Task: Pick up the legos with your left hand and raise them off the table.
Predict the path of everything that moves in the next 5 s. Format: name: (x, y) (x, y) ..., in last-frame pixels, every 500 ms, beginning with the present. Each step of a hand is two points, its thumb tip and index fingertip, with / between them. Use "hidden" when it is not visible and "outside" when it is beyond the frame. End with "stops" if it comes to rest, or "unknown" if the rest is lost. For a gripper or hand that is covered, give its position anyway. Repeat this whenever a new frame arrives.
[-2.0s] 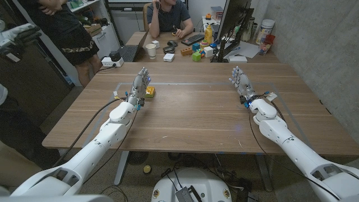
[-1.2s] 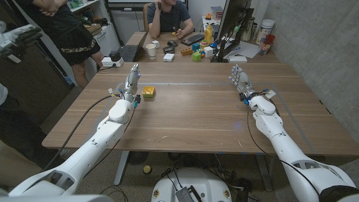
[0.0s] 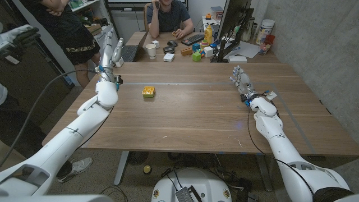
left robot hand: (122, 38)/(112, 29) (133, 22)/(123, 6) (140, 26)/(132, 8) (146, 29)/(141, 11) (153, 32)/(149, 14) (155, 41)/(149, 23) (156, 48)/(151, 31) (157, 56)/(154, 40) (157, 63)/(154, 49) (155, 70)/(153, 56) (153, 76)/(152, 61)

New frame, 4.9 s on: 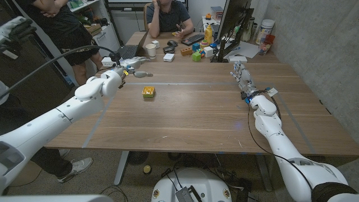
left robot hand: (153, 75)/(151, 61) (153, 79)/(152, 65) (154, 82)/(152, 69) (153, 85)/(152, 72) (153, 88)/(152, 75) (153, 91)/(152, 78) (152, 92)/(155, 80) (155, 96)/(158, 83) (155, 97)/(159, 86) (153, 97)/(158, 90) (152, 97)/(155, 92)

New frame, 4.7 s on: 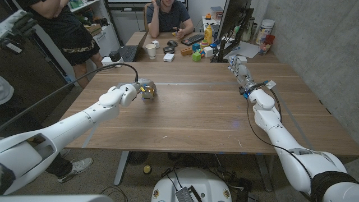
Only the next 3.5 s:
yellow and green lego stack: (148, 91) (147, 91) (146, 89) (147, 83) (147, 77) (147, 71) (146, 66) (146, 61)
left robot hand: (152, 97)/(156, 91) (151, 97)/(155, 92) (151, 95)/(154, 90) (152, 90)/(155, 84) (152, 85)/(155, 78) (152, 79)/(155, 71) (152, 74)/(155, 65) (152, 68)/(154, 58)

